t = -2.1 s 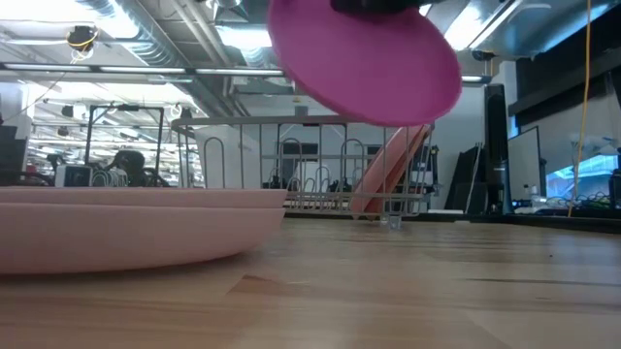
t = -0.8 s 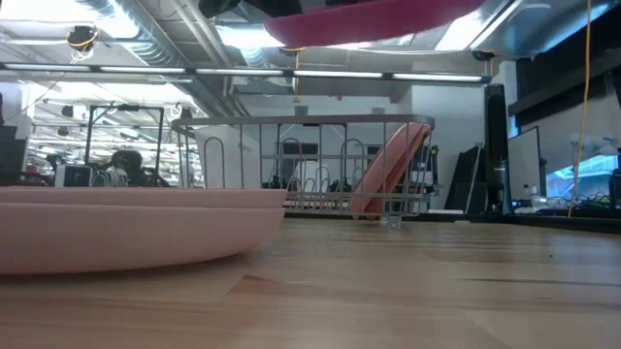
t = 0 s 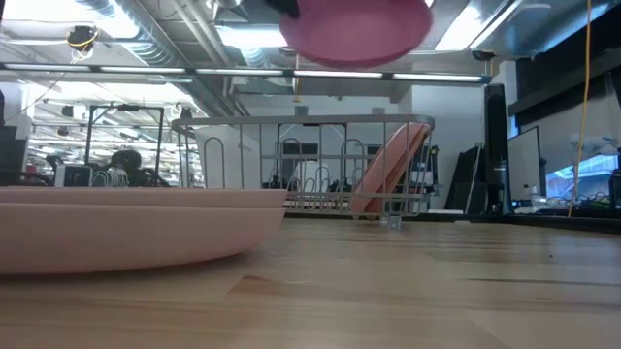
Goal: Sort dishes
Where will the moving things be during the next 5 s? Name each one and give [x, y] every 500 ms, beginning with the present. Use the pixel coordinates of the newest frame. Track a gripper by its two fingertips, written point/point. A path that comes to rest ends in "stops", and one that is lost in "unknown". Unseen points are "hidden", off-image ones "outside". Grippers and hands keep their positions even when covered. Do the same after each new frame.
magenta plate: [355, 21] [342, 22] [347, 74] [352, 105] [355, 102] [359, 99] [362, 93] [361, 99] [360, 121] stops
robot's left gripper: [296, 22]/[296, 22] outside [320, 60]/[320, 60] [324, 60]/[324, 60] [327, 56]/[327, 56] [331, 51]/[331, 51] [335, 47]/[338, 51] [340, 14]/[348, 23] [340, 4]/[348, 11] [334, 26]/[340, 29] [340, 59]/[341, 60]
robot's right gripper: outside outside outside/[468, 1] [428, 65]/[425, 58] [397, 94]/[400, 89] [391, 91]/[392, 88] [391, 89]/[391, 88] [386, 92]/[385, 92] [379, 107]/[379, 106] [378, 105]/[377, 104] [375, 101]/[375, 100]

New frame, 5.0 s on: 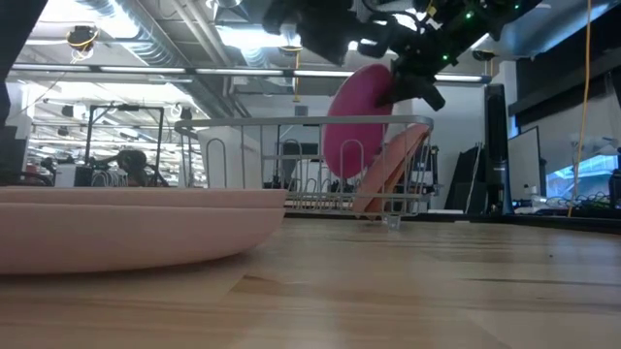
magenta plate: [359, 121] [361, 123] [363, 124] [364, 124] [364, 125] [367, 125] [370, 127] [370, 134] [371, 149] [373, 169] [373, 170]
robot's left gripper: [340, 59]/[341, 60] [320, 67]/[321, 67] [307, 86]/[307, 86] [321, 99]/[321, 99] [336, 91]/[336, 91] [346, 102]/[346, 102] [357, 100]/[357, 100] [356, 103]/[356, 103] [359, 102]/[359, 102] [361, 100]/[361, 100] [356, 81]/[356, 81]
robot's right gripper: [375, 101]/[375, 100] [380, 106]/[379, 104] [380, 106]/[379, 105] [378, 105]/[378, 104] [378, 105]/[378, 104] [378, 105]/[377, 104] [374, 102]/[374, 101] [374, 106]/[372, 101] [388, 115]/[386, 109] [399, 128]/[396, 122] [411, 116]/[409, 109]

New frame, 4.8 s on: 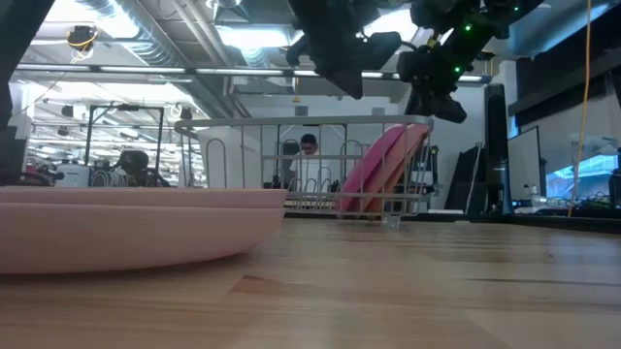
pale pink plate: [121, 215] [121, 215] [121, 215] [121, 215] [121, 215] [121, 215] [119, 211] [116, 204] [143, 182] [205, 141] [266, 101]
pale pink plate: [118, 237] [118, 237] [118, 237] [118, 237] [118, 237] [118, 237] [117, 238] [114, 239] [119, 242] [132, 244] [146, 246]
robot's left gripper: [357, 97]/[357, 97] [341, 24]/[341, 24] [216, 30]/[221, 22] [135, 120]/[140, 119] [107, 179]/[110, 182] [68, 176]/[67, 177] [75, 180]/[75, 180] [82, 202]/[84, 203] [87, 202]/[87, 202] [130, 152]/[130, 152] [203, 91]/[203, 91]
robot's right gripper: [409, 122]/[406, 115] [417, 92]/[417, 86] [401, 49]/[399, 49] outside outside outside outside outside outside outside outside

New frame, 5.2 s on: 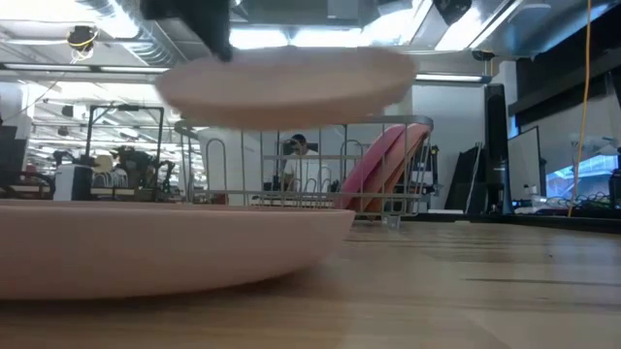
pale pink plate: [286, 87] [318, 65] [322, 63] [328, 61] [340, 56] [340, 41] [331, 32] [328, 48] [339, 80] [340, 102] [333, 114]
robot's left gripper: [222, 66]/[222, 66] [255, 41]/[255, 41] [259, 38]/[259, 38] [260, 34]/[260, 34] [272, 14]/[272, 14] outside outside outside outside outside outside
robot's right gripper: outside outside outside/[383, 9] [376, 9]/[377, 22] [372, 29]/[372, 30] [360, 7]/[360, 7] outside outside [350, 39]/[350, 39] [355, 45]/[355, 45] [337, 69]/[337, 69]

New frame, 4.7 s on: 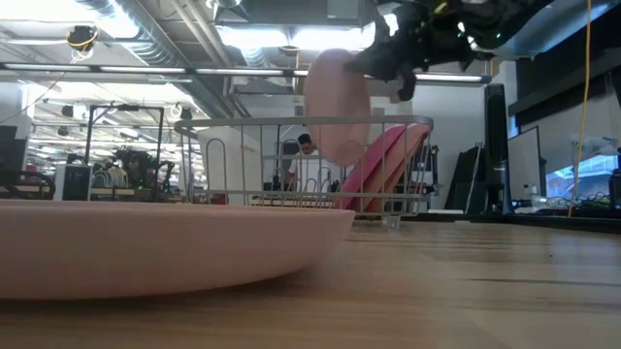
pale pink plate: [337, 108] [331, 118] [335, 120] [347, 108] [346, 109] [342, 116] [339, 122] [339, 122] [340, 126] [342, 129] [343, 133]
robot's left gripper: outside outside outside outside outside outside outside [284, 43]/[290, 43] [315, 87]/[320, 87] [329, 104]/[334, 104] [336, 102]/[340, 102]
robot's right gripper: [347, 59]/[346, 58] [338, 74]/[338, 73] [340, 70]/[339, 70] [357, 66]/[357, 65] [357, 60]/[356, 60] [349, 68]/[349, 68] [347, 76]/[347, 75] [347, 76]/[347, 76] [347, 77]/[347, 76] [346, 81]/[346, 81] [346, 84]/[344, 81]

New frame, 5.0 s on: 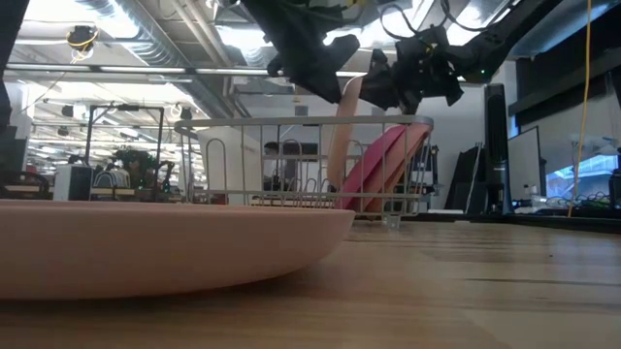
pale pink plate: [343, 133] [343, 134] [343, 138] [344, 139] [347, 139] [353, 145] [354, 165] stops
robot's left gripper: [336, 102]/[340, 102] [336, 101]/[341, 101] [336, 101]/[340, 101] [336, 101]/[340, 102] [336, 101]/[340, 102] [336, 101]/[340, 101] [339, 98]/[343, 98] [328, 58]/[333, 56] [252, 9]/outside [159, 107]/[167, 100] [116, 179]/[124, 177]
robot's right gripper: [346, 84]/[344, 81] [347, 87]/[344, 85] [348, 98]/[345, 98] [348, 99]/[345, 99] [351, 100]/[346, 105] [370, 106]/[368, 112] [380, 127]/[380, 131] [393, 102]/[394, 102] [439, 64]/[431, 81] [539, 23]/[515, 59] outside/[550, 22]

